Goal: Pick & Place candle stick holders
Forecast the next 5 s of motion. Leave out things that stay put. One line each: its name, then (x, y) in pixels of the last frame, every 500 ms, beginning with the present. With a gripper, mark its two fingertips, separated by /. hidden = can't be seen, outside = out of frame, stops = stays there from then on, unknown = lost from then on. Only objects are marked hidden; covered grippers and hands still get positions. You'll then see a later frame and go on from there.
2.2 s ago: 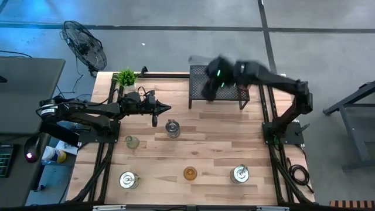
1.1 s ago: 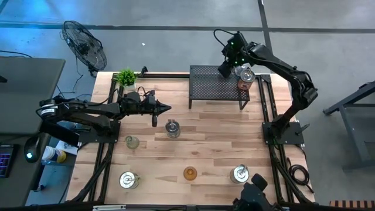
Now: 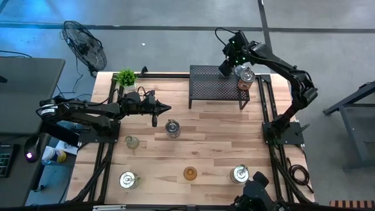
gray candle jar with metal lid: (172, 128) (172, 128) (172, 128) (172, 128) (172, 128) (172, 128) (174, 129) (184, 132) (206, 129) stops
robot's left gripper: (171, 107)/(171, 107) (171, 108)/(171, 108) (171, 108)/(171, 108) (171, 108)/(171, 108) (172, 125)/(172, 125) (170, 130)/(170, 136) (171, 133)/(171, 133) (184, 136)/(183, 136) (204, 133)/(204, 133) (207, 129)/(206, 133) (194, 128)/(194, 129)
robot's right gripper: (223, 65)/(227, 60) (224, 65)/(228, 61) (221, 61)/(227, 56) (225, 66)/(226, 64) (225, 100)/(225, 100) (222, 106)/(222, 105) (222, 106)/(222, 106) (222, 107)/(222, 107) stops

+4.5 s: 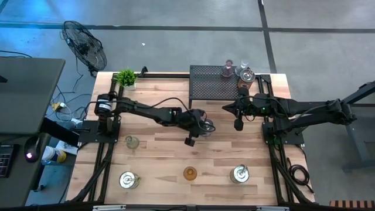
gray candle jar with metal lid: (206, 128) (206, 128) (206, 128) (206, 128) hidden hidden hidden hidden (227, 88) (228, 83) (229, 80)
robot's left gripper: (207, 129)/(206, 133) (194, 128)/(194, 129) (180, 113)/(181, 113) (178, 106)/(178, 107) stops
robot's right gripper: (222, 108)/(222, 108) (223, 109)/(223, 109) (213, 129)/(213, 128) (209, 137)/(209, 132) (209, 134)/(209, 131) (208, 133)/(208, 133) (207, 128)/(207, 128) (222, 104)/(222, 104) (228, 88)/(228, 88) (230, 84)/(230, 84) (232, 80)/(232, 80)

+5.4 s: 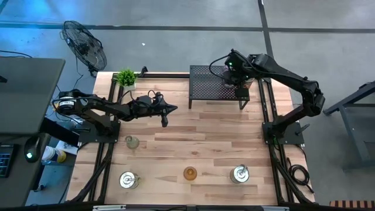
amber glass candlestick holder: (190, 173) (190, 173) (190, 173) (190, 173) (190, 172) (189, 171) (191, 158) (202, 102) (209, 66) (210, 66) (212, 67)
robot's right gripper: (232, 81)/(232, 80) (227, 81)/(227, 77) (212, 123)/(212, 123) (198, 161)/(197, 158) (191, 179)/(189, 166) (189, 177)/(187, 169) (189, 168)/(187, 160) (201, 99)/(204, 93) (207, 62)/(211, 57) (208, 61)/(212, 57) (210, 62)/(214, 58)

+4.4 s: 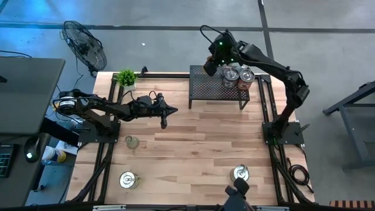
robot's right gripper: (207, 62)/(211, 58) (210, 61)/(214, 57) (211, 63)/(215, 60) (211, 64)/(215, 60) (211, 64)/(215, 60) (211, 65)/(216, 61) (211, 65)/(216, 61) (210, 63)/(216, 57) (212, 69)/(213, 68) (214, 110)/(214, 110) (229, 138)/(229, 138)

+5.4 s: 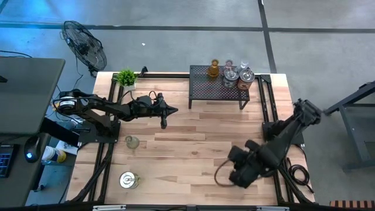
green candle jar with metal lid: hidden (241, 173) (239, 172) (227, 159) hidden hidden (213, 123) (211, 124) (209, 125) (204, 101) (209, 94)
robot's right gripper: (236, 164)/(238, 161) (242, 186)/(243, 180) (241, 183)/(242, 181) (229, 165)/(229, 164) (213, 134)/(213, 134) (214, 127)/(214, 122) (212, 131)/(212, 127) (210, 130)/(210, 128) (208, 128)/(208, 128) (208, 105)/(208, 105) (214, 88)/(214, 88)

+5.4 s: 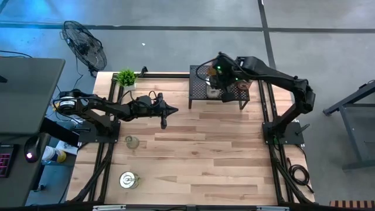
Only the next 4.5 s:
green candle jar with metal lid: (213, 88) (213, 86) (212, 84) (213, 83) (215, 82) (216, 81) (215, 79) stops
robot's left gripper: (178, 110)/(178, 110) (178, 110)/(178, 110) (178, 110)/(178, 110) (178, 110)/(178, 110) (178, 110)/(178, 110) (178, 110)/(178, 110) (178, 110)/(178, 110) (178, 110)/(178, 110) (178, 112)/(178, 112) (169, 118)/(169, 118)
robot's right gripper: (215, 86)/(215, 86) (215, 85)/(215, 85) (217, 79)/(217, 79) (219, 73)/(219, 73) (216, 78)/(216, 78) (215, 85)/(215, 85) (215, 81)/(215, 81) (213, 79)/(213, 79) (214, 104)/(214, 104) (219, 118)/(219, 118)

